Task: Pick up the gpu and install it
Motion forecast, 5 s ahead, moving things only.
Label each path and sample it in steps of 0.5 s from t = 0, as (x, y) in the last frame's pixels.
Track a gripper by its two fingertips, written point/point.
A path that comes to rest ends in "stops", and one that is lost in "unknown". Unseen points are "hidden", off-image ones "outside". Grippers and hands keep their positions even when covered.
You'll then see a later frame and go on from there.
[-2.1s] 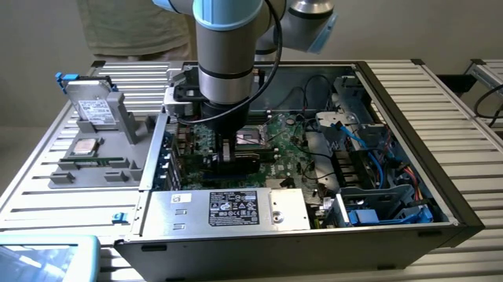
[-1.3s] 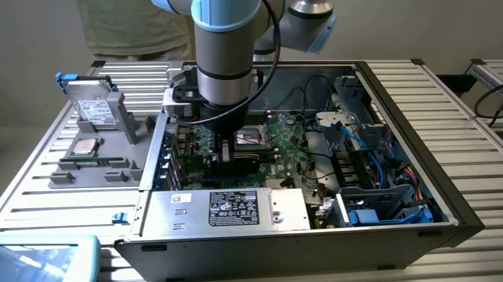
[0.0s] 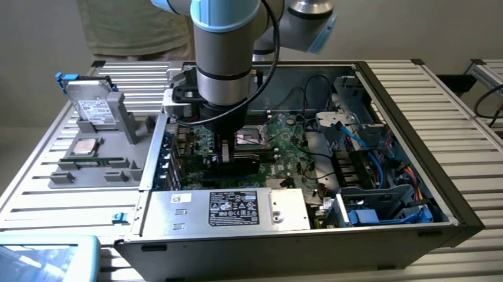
gripper: (224, 164)/(225, 171) (223, 164)/(224, 172) (223, 164)/(224, 172) (223, 165)/(224, 173) (223, 165)/(224, 173) (223, 165)/(224, 173) (223, 161)/(224, 172) (223, 153)/(223, 164) (222, 146)/(223, 157) stops

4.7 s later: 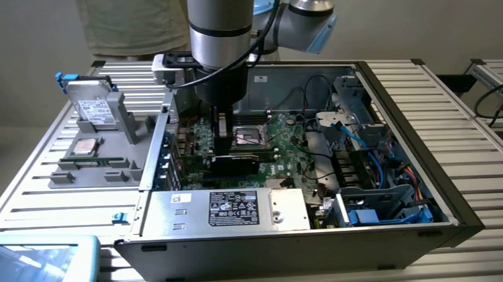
gripper: (222, 143)/(222, 154) (222, 143)/(222, 154) (222, 143)/(222, 154) (222, 148)/(222, 149) (219, 149)/(219, 150) (217, 149)/(217, 150) (216, 149)/(216, 150) (215, 151)/(215, 152) (215, 153)/(216, 154) stops

